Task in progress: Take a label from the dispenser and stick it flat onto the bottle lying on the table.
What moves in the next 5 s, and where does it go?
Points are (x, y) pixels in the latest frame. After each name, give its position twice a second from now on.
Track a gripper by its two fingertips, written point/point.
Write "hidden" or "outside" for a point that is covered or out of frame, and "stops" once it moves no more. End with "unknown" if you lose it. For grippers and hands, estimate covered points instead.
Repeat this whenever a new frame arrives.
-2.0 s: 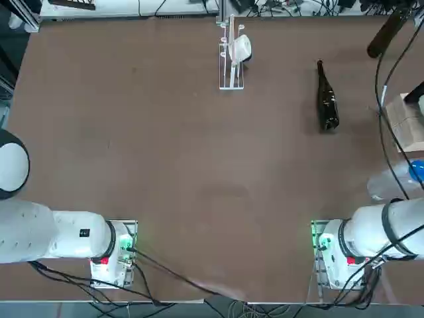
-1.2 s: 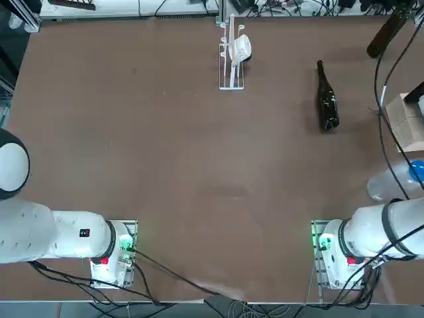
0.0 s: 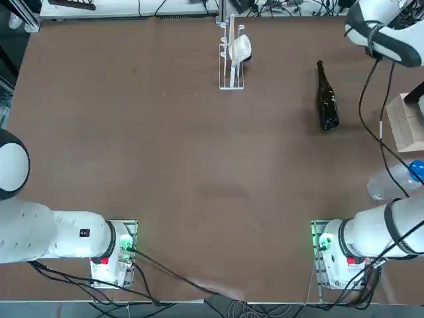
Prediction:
right gripper: (375, 62)/(396, 61) (378, 77)/(399, 76) (382, 92)/(402, 91) (386, 105)/(405, 104) (389, 110)/(406, 108) (391, 112)/(408, 110) (392, 113)/(408, 111) (393, 113)/(408, 111) (395, 113)/(406, 111) (397, 113)/(404, 112) (399, 113)/(402, 112)

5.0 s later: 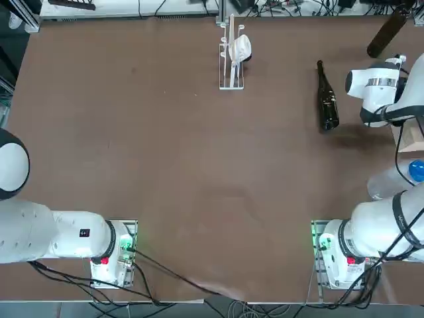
white printed label: hidden hidden hidden hidden hidden hidden hidden hidden (378, 67) (351, 67) (338, 74)
right gripper: (399, 113)/(402, 112) (399, 113)/(402, 112) (399, 112)/(402, 111) (398, 108)/(401, 107) (397, 104)/(400, 103) (396, 99)/(399, 99) (394, 91)/(396, 90) (391, 81)/(394, 80) (380, 68)/(382, 68) (349, 64)/(351, 64) (336, 71)/(339, 71)

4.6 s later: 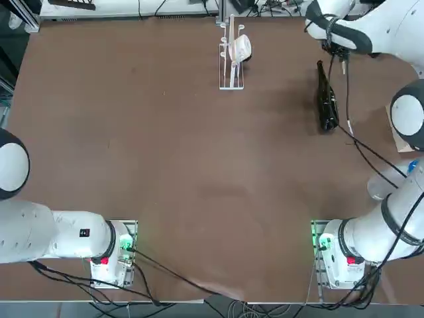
white printed label: (344, 68) (336, 76) (334, 85) (336, 94) (337, 100) (336, 103) (334, 104) (334, 106) (333, 106) stops
right gripper: (342, 65)/(344, 65) (334, 73)/(337, 73) (332, 82)/(334, 82) (334, 90)/(336, 90) (335, 96)/(338, 96) (334, 99)/(337, 99) (333, 100)/(336, 100) (332, 101)/(335, 101) (331, 102)/(334, 102) stops

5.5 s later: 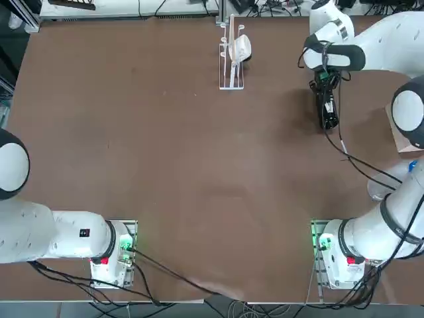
right gripper: (326, 103)/(329, 103) (323, 105)/(326, 105) (321, 106)/(325, 106) (318, 108)/(325, 107) (315, 111)/(334, 110) (314, 112)/(333, 111) (312, 114)/(332, 112) (311, 115)/(331, 113) (309, 107)/(329, 105) (310, 103)/(328, 102) (313, 105)/(327, 103)

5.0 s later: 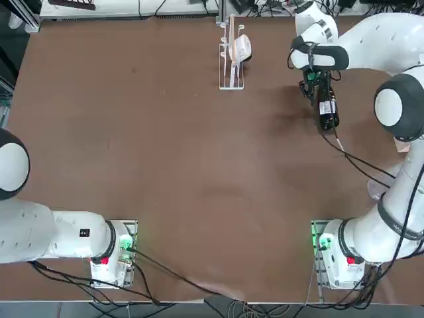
right gripper: (313, 105)/(327, 103) (317, 107)/(321, 105) (316, 108)/(320, 107) (315, 109)/(319, 108) (313, 111)/(320, 109) (309, 109)/(324, 108) (305, 106)/(325, 104) (303, 98)/(320, 96) (304, 89)/(317, 88) (307, 94)/(319, 91) (311, 107)/(321, 103)

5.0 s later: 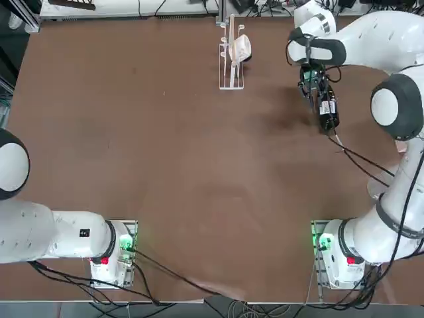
right gripper: (311, 107)/(321, 103) (313, 110)/(322, 106) (315, 113)/(324, 109) (316, 115)/(325, 111) (316, 115)/(324, 111) (315, 116)/(324, 112) (314, 114)/(323, 110) (312, 110)/(322, 107) (309, 103)/(320, 101) (306, 88)/(317, 87) (309, 70)/(329, 69)

